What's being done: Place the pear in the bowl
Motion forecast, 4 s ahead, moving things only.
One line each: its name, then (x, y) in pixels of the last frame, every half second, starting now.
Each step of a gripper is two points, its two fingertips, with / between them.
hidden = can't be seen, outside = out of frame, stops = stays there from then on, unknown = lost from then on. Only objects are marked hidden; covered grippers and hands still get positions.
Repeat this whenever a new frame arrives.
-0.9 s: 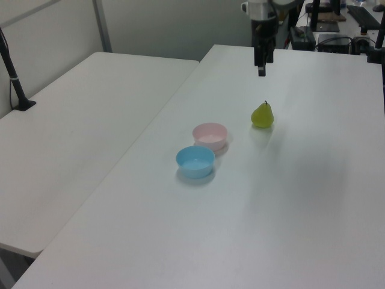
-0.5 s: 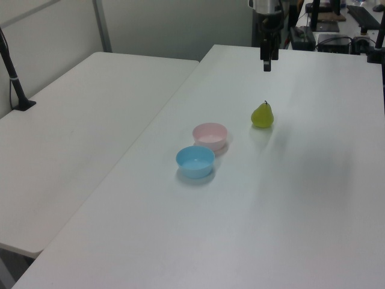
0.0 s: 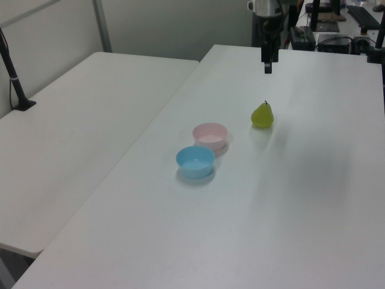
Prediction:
green pear: (262, 117) (262, 117) (262, 117) (259, 109) (247, 94) (225, 112) (216, 124) (208, 130) (211, 132)
gripper: (275, 64)/(269, 75) (268, 91)/(262, 102) (266, 110)/(261, 124) (265, 113)/(262, 124) (253, 90)/(247, 99) (230, 113)/(221, 121) (223, 123)/(214, 132) (224, 127)/(210, 139) (238, 101)/(227, 114)

